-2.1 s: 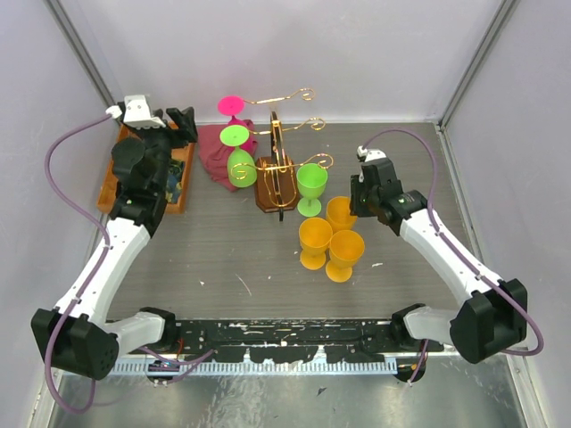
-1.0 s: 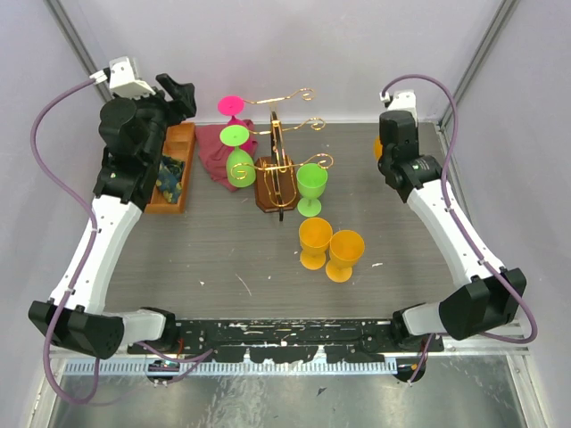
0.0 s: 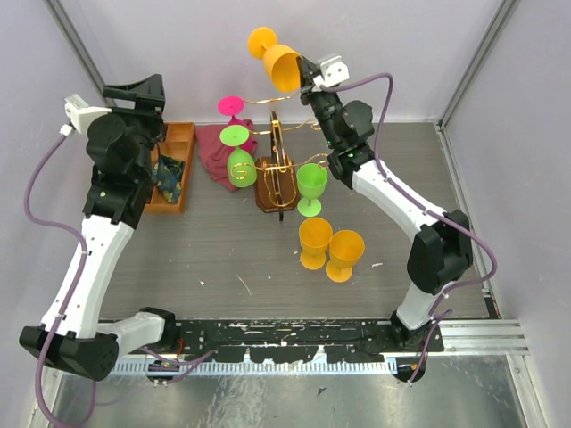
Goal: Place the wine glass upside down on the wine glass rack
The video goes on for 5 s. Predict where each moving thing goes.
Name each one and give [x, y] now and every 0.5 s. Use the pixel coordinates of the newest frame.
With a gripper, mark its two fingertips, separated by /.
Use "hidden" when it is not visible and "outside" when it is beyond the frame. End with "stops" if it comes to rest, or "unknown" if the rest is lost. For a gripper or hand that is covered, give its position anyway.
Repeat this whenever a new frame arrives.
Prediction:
orange wine glass: [277, 62] [250, 76] [229, 93] [219, 95] [208, 95] [196, 94] [184, 108] [172, 171] [193, 197] [213, 202] [227, 204]
robot's left gripper: [153, 101]/[157, 76] [173, 108]/[172, 83] [191, 109]/[190, 84] [197, 108]/[196, 84] [197, 95]/[196, 86] [194, 86]/[193, 82] [163, 67]/[164, 66] [166, 140]/[168, 140] [188, 170]/[190, 171] [223, 188]/[225, 190] [232, 184]/[234, 185]
robot's right gripper: [298, 57]/[298, 57] [274, 69]/[274, 69] [252, 85]/[252, 85] [244, 89]/[244, 89] [237, 96]/[237, 96] [236, 102]/[239, 99] [246, 121]/[263, 107] [281, 105]/[304, 89] [290, 104]/[312, 89] [291, 109]/[313, 93] [295, 112]/[316, 96]

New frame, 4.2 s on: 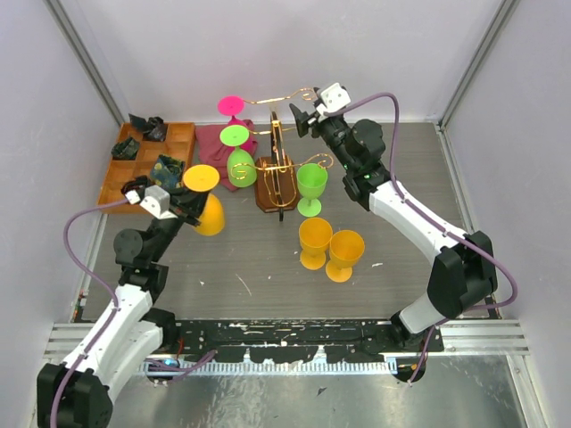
orange wine glass: [206, 202] [220, 203] [232, 203] [246, 194] [252, 189] [245, 182] [236, 178] [229, 176] stops
robot's left gripper: [208, 179]/[210, 180] [227, 188]/[229, 190] [235, 181]/[237, 182] [251, 174]/[252, 174] [255, 169]/[257, 170] [246, 160]/[249, 161] [233, 156]/[240, 158] [222, 153]/[230, 154] [215, 158]/[222, 159] [225, 164]/[232, 166] [231, 167]/[239, 170]
robot's right gripper: [291, 104]/[313, 89] [292, 112]/[314, 97] [298, 111]/[320, 95] [301, 109]/[323, 94] [305, 109]/[327, 94] [306, 109]/[328, 94] [305, 110]/[328, 95] stops

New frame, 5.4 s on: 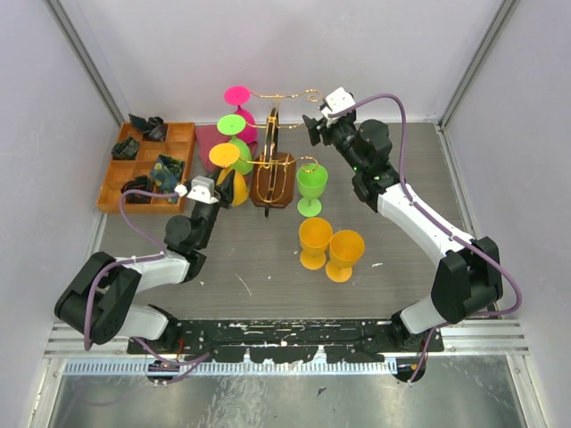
robot's left gripper: [221, 165]/[232, 168] [220, 158]/[232, 160] [223, 156]/[225, 156] [218, 156]/[220, 157] [227, 162]/[231, 163] [226, 168]/[242, 173] [215, 184]/[232, 190] [240, 211]/[254, 221] [291, 217]/[300, 231] [304, 212]/[315, 225] [303, 222]/[313, 233]
robot's right gripper: [305, 115]/[326, 100] [305, 116]/[327, 101] [306, 119]/[327, 103] [306, 119]/[327, 103] [305, 120]/[327, 104] [310, 118]/[332, 105] [333, 103]/[362, 96] [355, 102]/[387, 103] [386, 112]/[417, 120] [389, 127]/[419, 134] [392, 129]/[423, 137]

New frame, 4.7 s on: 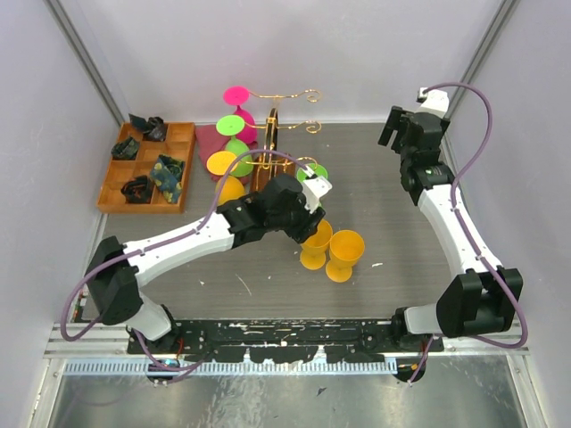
orange wine glass: [315, 243] [315, 244] [306, 249] [302, 239] [313, 206] [330, 159] [348, 113] [352, 85] [350, 81] stops
robot's left gripper: [305, 218]/[316, 230] [305, 226]/[309, 231] [306, 231]/[306, 231] [284, 224]/[284, 224] [316, 191]/[316, 191] [347, 153]/[347, 153] [337, 94]/[337, 94] [325, 78]/[325, 78] [322, 74]/[322, 74] stops
robot's right gripper: [391, 128]/[421, 136] [392, 131]/[422, 138] [392, 132]/[423, 140] [391, 133]/[421, 140] [393, 127]/[427, 136] [408, 100]/[444, 114] [423, 71]/[453, 91] [396, 62]/[404, 84] [385, 54]/[382, 72] [360, 61]/[356, 75] [356, 58]/[352, 66]

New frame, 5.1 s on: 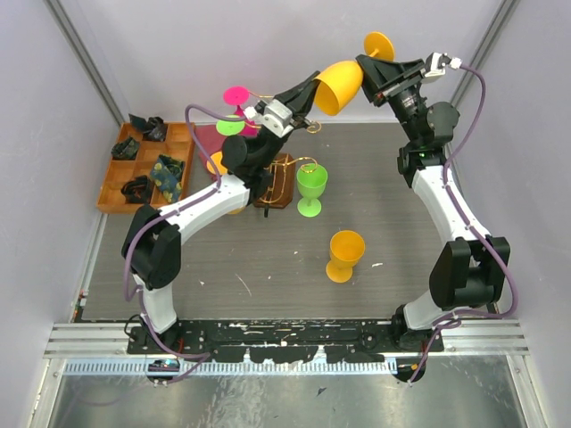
orange wine glass: [349, 77] [346, 81] [346, 85] [355, 94] [357, 112] [339, 122] [323, 120] [315, 119] [306, 119] [306, 116] [311, 117]
robot's left gripper: [319, 72]/[319, 72] [319, 86]/[319, 86] [310, 94]/[331, 108] [284, 99]/[313, 112] [201, 55]/[233, 54] [195, 61]/[225, 59] [191, 67]/[220, 64] [188, 67]/[216, 64] stops
robot's right gripper: [356, 58]/[353, 64] [353, 61]/[351, 64] [346, 66]/[346, 68] [370, 63]/[372, 64] [369, 94]/[372, 94] [334, 104]/[337, 102] [320, 109]/[323, 107] [309, 108]/[312, 106] [301, 109]/[303, 107] [300, 104]/[302, 103] [309, 105]/[312, 103]

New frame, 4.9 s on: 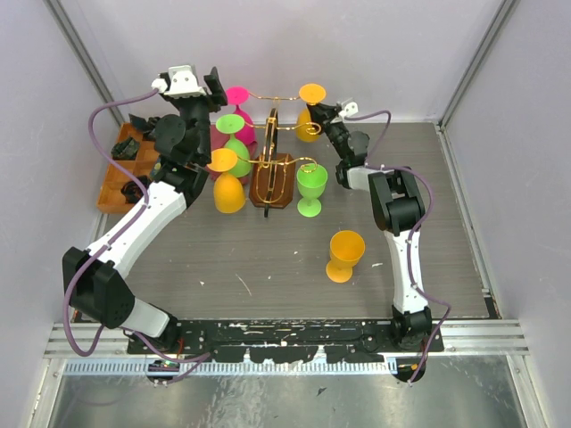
orange wine glass: [344, 255] [344, 255] [344, 255] [344, 255] [344, 255] [344, 255] [344, 255] [344, 255] [344, 255] [346, 258] [349, 238]
robot's left gripper: [185, 71]/[213, 67] [185, 71]/[214, 67] [186, 71]/[214, 68] [189, 74]/[219, 72] [246, 91]/[269, 106] [313, 151]/[323, 178] [352, 205]/[352, 230] [344, 236]/[345, 256] [350, 224]/[353, 245] [351, 240]/[351, 241] [353, 222]/[353, 222]
robot's right gripper: [307, 103]/[310, 102] [315, 109]/[318, 108] [305, 112]/[308, 110] [305, 126]/[316, 120] [338, 120]/[357, 115] [368, 106]/[393, 109] [407, 123]/[436, 131] [415, 136]/[445, 145] [418, 138]/[449, 147] [417, 138]/[449, 147] [411, 134]/[441, 143]

